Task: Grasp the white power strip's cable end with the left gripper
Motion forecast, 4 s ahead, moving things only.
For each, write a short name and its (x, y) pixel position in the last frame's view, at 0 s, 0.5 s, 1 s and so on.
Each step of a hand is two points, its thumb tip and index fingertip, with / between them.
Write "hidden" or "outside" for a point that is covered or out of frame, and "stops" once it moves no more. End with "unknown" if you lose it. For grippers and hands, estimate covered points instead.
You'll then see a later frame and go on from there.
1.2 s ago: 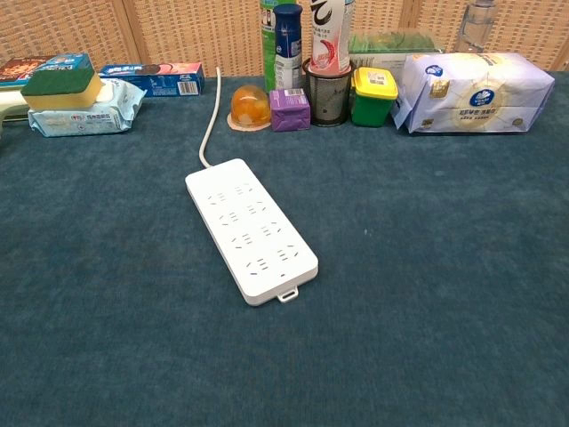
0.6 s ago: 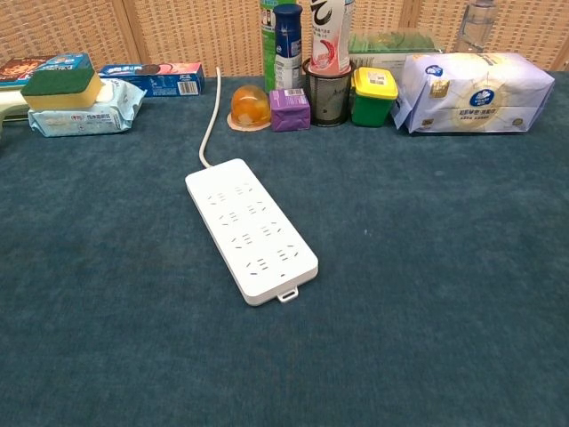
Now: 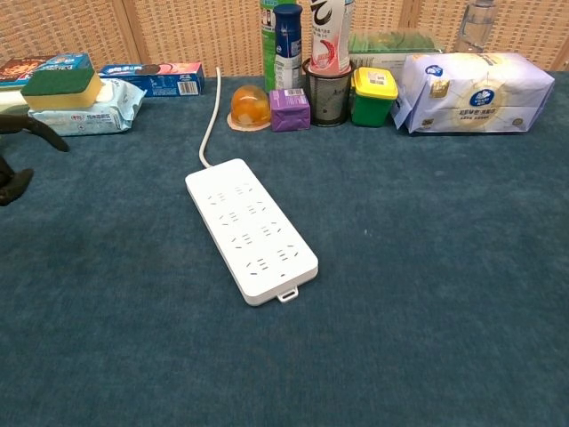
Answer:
black and silver robot hand: (31, 171)/(67, 149) (136, 170)/(162, 160) (177, 179)/(197, 171) (193, 184)/(212, 177) (198, 186)/(216, 179) (203, 186)/(218, 180) (202, 187)/(218, 180) (200, 178)/(218, 169) (157, 159)/(176, 117)

